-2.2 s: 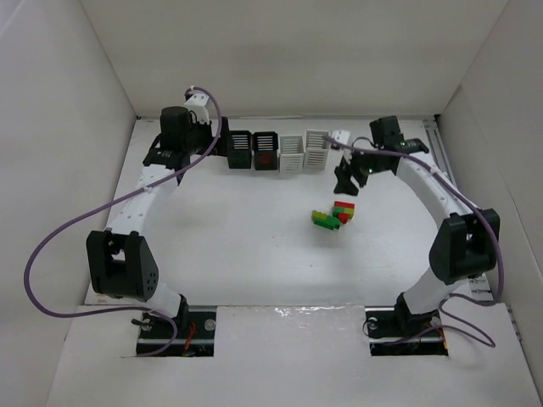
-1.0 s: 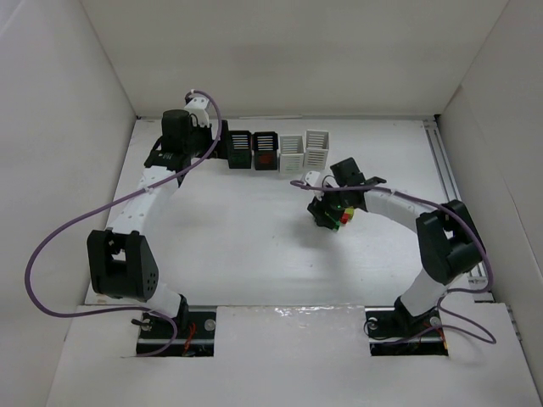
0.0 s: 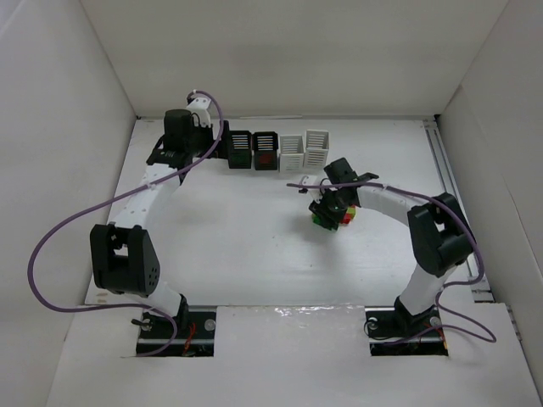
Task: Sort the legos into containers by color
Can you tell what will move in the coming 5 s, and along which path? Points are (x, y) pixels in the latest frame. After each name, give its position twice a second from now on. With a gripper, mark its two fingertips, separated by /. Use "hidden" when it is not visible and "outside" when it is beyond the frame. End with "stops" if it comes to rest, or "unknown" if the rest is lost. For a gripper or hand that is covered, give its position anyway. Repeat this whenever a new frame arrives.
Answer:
small green lego brick: (333, 222) hidden (299, 176) (296, 169) (297, 168) (301, 169) (300, 169) (300, 169) (301, 168) (300, 165) (294, 178)
long green lego brick: (322, 222) (313, 194) (299, 182) (289, 173) (291, 173) (295, 174) (294, 174) (294, 173) (295, 171) (294, 170) (288, 183)
lime lego brick: (318, 216) (309, 189) (294, 178) (285, 167) (284, 170) (287, 171) (287, 170) (287, 170) (289, 168) (287, 166) (279, 177)
robot's left gripper: (204, 141)/(233, 145) (213, 148)/(237, 151) (251, 153)/(269, 159) (256, 158)/(276, 166) (257, 156)/(276, 168) (268, 157)/(284, 177) (272, 160)/(287, 179) (276, 162)/(287, 176) (282, 167)/(287, 175) (285, 167)/(290, 173) (274, 174)/(278, 182)
robot's right gripper: (324, 226)/(328, 218) (321, 211)/(325, 202) (299, 186)/(302, 175) (290, 175)/(293, 164) (290, 174)/(293, 165) (292, 173)/(295, 165) (291, 175)/(293, 167) (289, 175)/(291, 167) (289, 174)/(292, 166) (293, 185)/(305, 162) (332, 167)/(347, 148)

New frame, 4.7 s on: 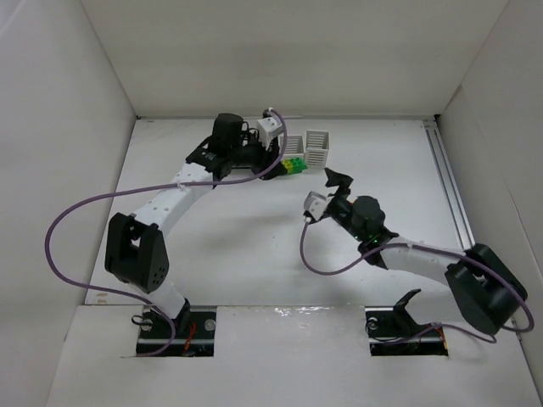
small green lego brick: (300, 165) (291, 186) (289, 187) (289, 185) (289, 183) (288, 181) (288, 160) (257, 133) (232, 128) stops
long green lego brick: (294, 170) (284, 191) (282, 192) (283, 190) (283, 188) (283, 187) (278, 190) (253, 180) (238, 176) (235, 174) (235, 171)
lime lego brick: (286, 165) (276, 184) (273, 185) (273, 184) (273, 183) (273, 181) (268, 186) (242, 178) (227, 175) (225, 174) (225, 171)
robot's left gripper: (282, 163)/(287, 170) (275, 181)/(277, 191) (272, 183)/(273, 192) (274, 181)/(275, 190) (275, 179)/(276, 188) (274, 177)/(275, 186) (272, 186)/(273, 194) (240, 172)/(244, 180) (223, 173)/(228, 180) (222, 172)/(227, 178) (222, 168)/(228, 174)
robot's right gripper: (311, 192)/(325, 168) (321, 165)/(328, 146) (305, 192)/(302, 171) (292, 193)/(291, 171) (289, 189)/(289, 176) (288, 185)/(288, 176) (290, 163)/(291, 154) (253, 127)/(258, 119) (230, 133)/(235, 126) stops

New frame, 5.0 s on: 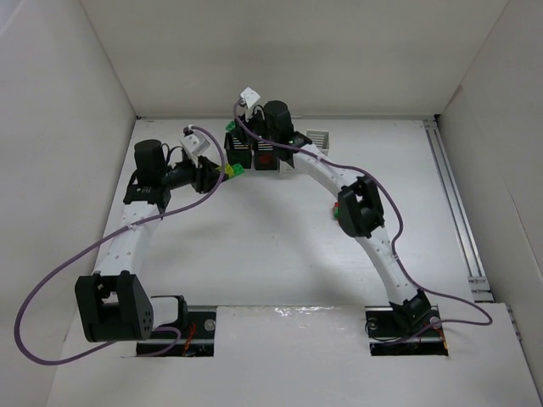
small green lego brick: (232, 127) (240, 151) (240, 151) (240, 151) (240, 151) (240, 151) (240, 151) (240, 151) (240, 151) hidden hidden
long green lego brick: (235, 171) (227, 159) (235, 152) (241, 157) (250, 162) (251, 159) (252, 158) (252, 158) (253, 159) (254, 162) (275, 150)
lime lego brick: (226, 171) (217, 159) (224, 152) (230, 157) (239, 161) (242, 160) (243, 159) (243, 159) (244, 160) (247, 154) (246, 134)
robot's left gripper: (222, 168)/(228, 174) (214, 158)/(220, 163) (219, 149)/(224, 153) (225, 152)/(231, 160) (239, 159)/(244, 168) (240, 157)/(245, 166) (242, 155)/(247, 164) (242, 156)/(247, 165) (243, 157)/(248, 167) (246, 151)/(251, 160) (246, 129)/(252, 138)
robot's right gripper: (230, 132)/(237, 125) (236, 142)/(245, 132) (276, 118)/(277, 113) (268, 138)/(267, 140) (258, 154)/(257, 158) (256, 159)/(254, 162) (251, 165)/(250, 167) (252, 164)/(251, 166) (253, 162)/(253, 163) (253, 163)/(253, 164) (276, 155)/(276, 156)

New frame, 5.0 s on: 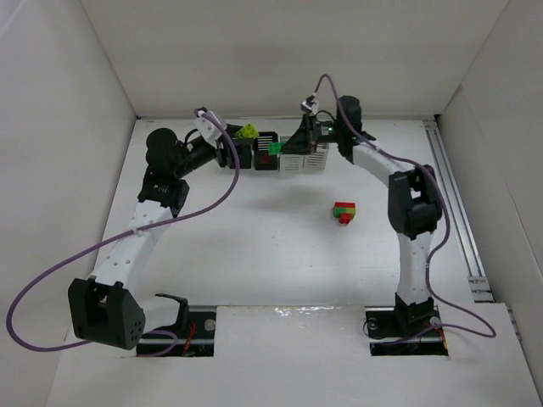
long green lego brick: (277, 148) (317, 117) (332, 128) (337, 127) (336, 123) (287, 111) (232, 134) (237, 125) (237, 129) (238, 156) (238, 157)
lime lego brick: (246, 132) (258, 115) (296, 124) (295, 134) hidden hidden hidden hidden hidden hidden hidden
robot's left gripper: (245, 128)/(252, 137) (255, 116)/(262, 120) (290, 124)/(297, 127) (288, 137)/(295, 139) (287, 132)/(301, 137) (197, 92)/(216, 91) (166, 130)/(186, 128) (164, 131)/(185, 129) (170, 134)/(190, 133) (167, 131)/(192, 130) (174, 129)/(198, 130)
robot's right gripper: (280, 150)/(280, 151) (317, 122)/(319, 122) (331, 132)/(334, 131) (337, 132)/(340, 131) (336, 127)/(339, 126) (298, 113)/(301, 112) (231, 141)/(234, 139) (237, 130)/(241, 128) (236, 130)/(239, 128) (233, 133)/(242, 128) (330, 124)/(349, 106)

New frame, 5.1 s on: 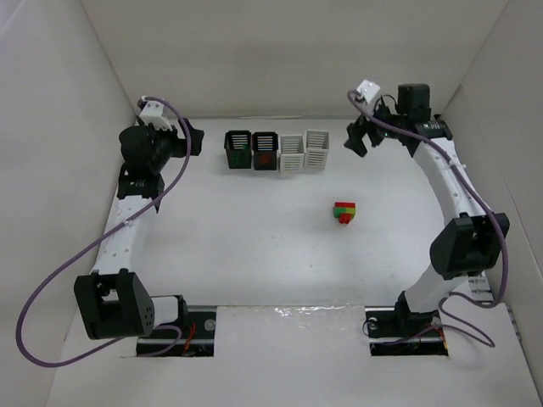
small red lego brick: (344, 218) (344, 218) (344, 218) (344, 218) (337, 225) (331, 228) stops
red, green and lime lego stack: (344, 209) (344, 209) (344, 209) (344, 209) (344, 218) (340, 224) stops
robot's left gripper: (177, 129)/(201, 131) (189, 131)/(211, 135) (188, 134)/(211, 138) (188, 136)/(211, 140) stops
robot's right gripper: (344, 144)/(361, 123) (365, 205)/(366, 182) (350, 183)/(352, 177) (347, 194)/(347, 191) (351, 215)/(351, 214) (353, 227)/(350, 208) (370, 223)/(359, 199) (349, 232)/(336, 207) (348, 231)/(337, 207) (349, 234)/(337, 210) (348, 234)/(336, 214)

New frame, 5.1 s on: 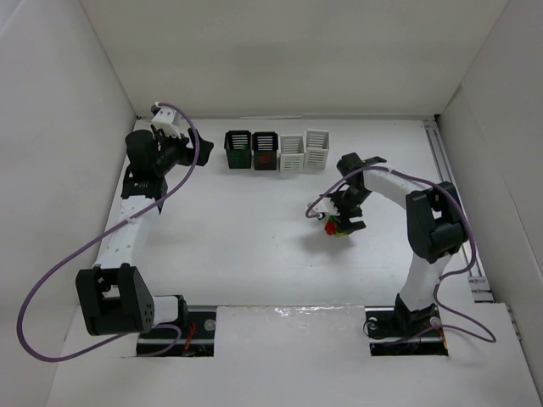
small red lego brick: (330, 228) (316, 203) (302, 178) (277, 159) (277, 153) (274, 156) (271, 160) (266, 160) (257, 148) (268, 116) (265, 156)
red, green and lime lego stack: (339, 225) (325, 203) (310, 181) (284, 163) (284, 157) (281, 159) (279, 162) (275, 164) (295, 169) (322, 156) (322, 154)
robot's left gripper: (189, 138)/(212, 143) (190, 139)/(212, 144) (209, 147)/(227, 154) (246, 148)/(258, 155) (255, 153)/(265, 161) (260, 153)/(270, 160) (265, 153)/(273, 160) (270, 155)/(273, 158) (259, 148)/(263, 151) (264, 117)/(271, 120) (261, 132)/(269, 134)
robot's right gripper: (347, 234)/(336, 214) (344, 232)/(335, 216) (320, 201)/(322, 182) (282, 174)/(292, 154) (282, 169)/(293, 150) (279, 172)/(288, 152) (277, 174)/(285, 153) (276, 172)/(284, 151) (295, 178)/(305, 158) (319, 172)/(332, 155) (321, 164)/(334, 147)

